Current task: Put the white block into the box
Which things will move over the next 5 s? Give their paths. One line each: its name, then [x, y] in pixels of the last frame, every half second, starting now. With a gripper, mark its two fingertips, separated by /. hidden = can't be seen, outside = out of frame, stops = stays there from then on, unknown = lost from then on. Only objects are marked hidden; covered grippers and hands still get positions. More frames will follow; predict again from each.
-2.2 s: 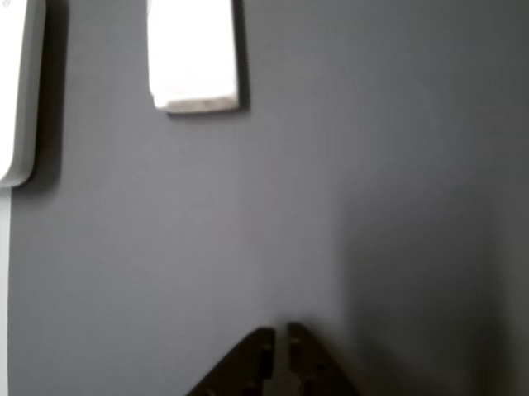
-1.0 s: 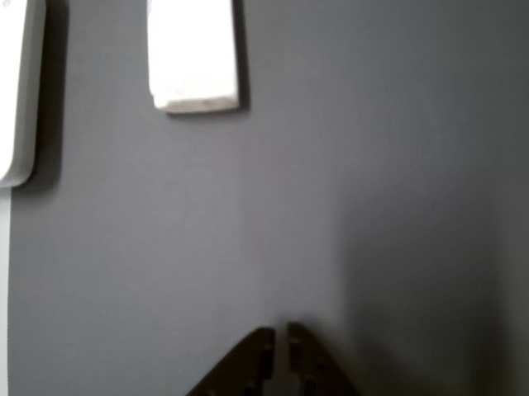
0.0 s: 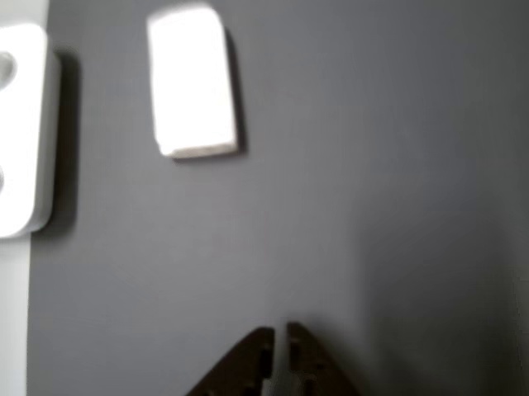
white block: [192, 82] [212, 127] [232, 172] [225, 239] [242, 270] [254, 282] [246, 274] [228, 265] [222, 288] [222, 291] [220, 299]
black gripper: [269, 329]/[292, 324] [269, 329]/[292, 324] [269, 329]/[293, 324] [269, 330]/[294, 325] [269, 330]/[294, 325] [239, 326]/[293, 324] [179, 321]/[292, 323] [146, 323]/[292, 323] [134, 324]/[292, 323] [135, 324]/[292, 323] [140, 323]/[292, 322]

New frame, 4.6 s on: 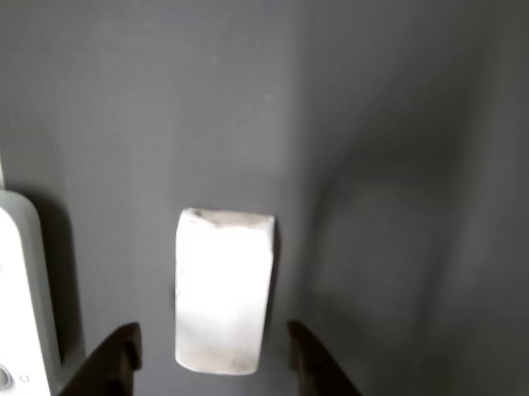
white block: [222, 290] [220, 301] [220, 308] [219, 312] [219, 316] [220, 319] [220, 325] [240, 329] [247, 330] stops
black gripper: [136, 323]/[293, 323] [141, 323]/[292, 322] [141, 323]/[292, 322] [130, 325]/[291, 322] [120, 327]/[291, 323] [123, 325]/[291, 321] [132, 324]/[292, 321] [176, 319]/[294, 322] [188, 318]/[296, 323] stops

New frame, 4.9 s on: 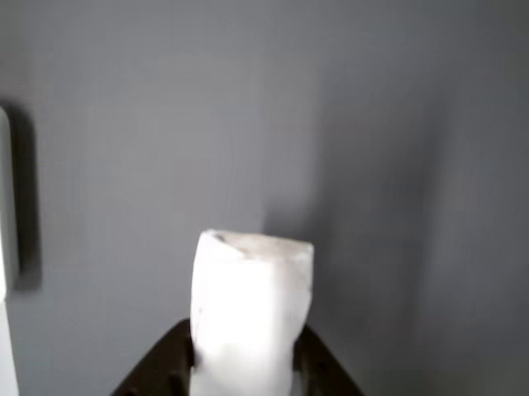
white block: [249, 329] [249, 329] [249, 329] [249, 330] [249, 330] [249, 330] [247, 327] [242, 320] [237, 313] [230, 310] [220, 314]
black gripper: [191, 319]/[297, 323] [191, 319]/[297, 323] [191, 319]/[297, 323] [191, 319]/[297, 323] [191, 319]/[297, 323] [191, 319]/[297, 323] [183, 320]/[296, 323] [165, 322]/[294, 323] [146, 323]/[293, 323] [125, 326]/[292, 323] [101, 331]/[292, 323]

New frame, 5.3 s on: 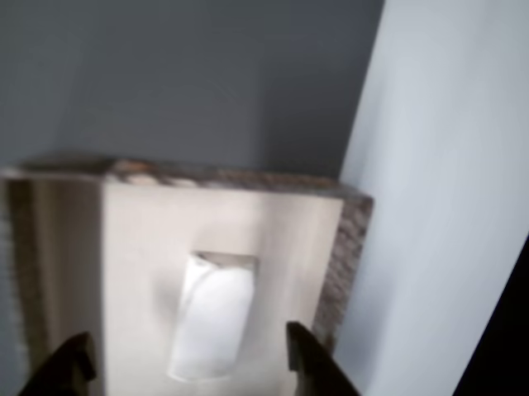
white block: [214, 316] [287, 345] [359, 374] hidden hidden hidden hidden hidden hidden hidden hidden
black gripper: [87, 333]/[292, 323] [84, 334]/[292, 323] [81, 335]/[292, 323] [201, 329]/[292, 324] [269, 329]/[293, 324] stops

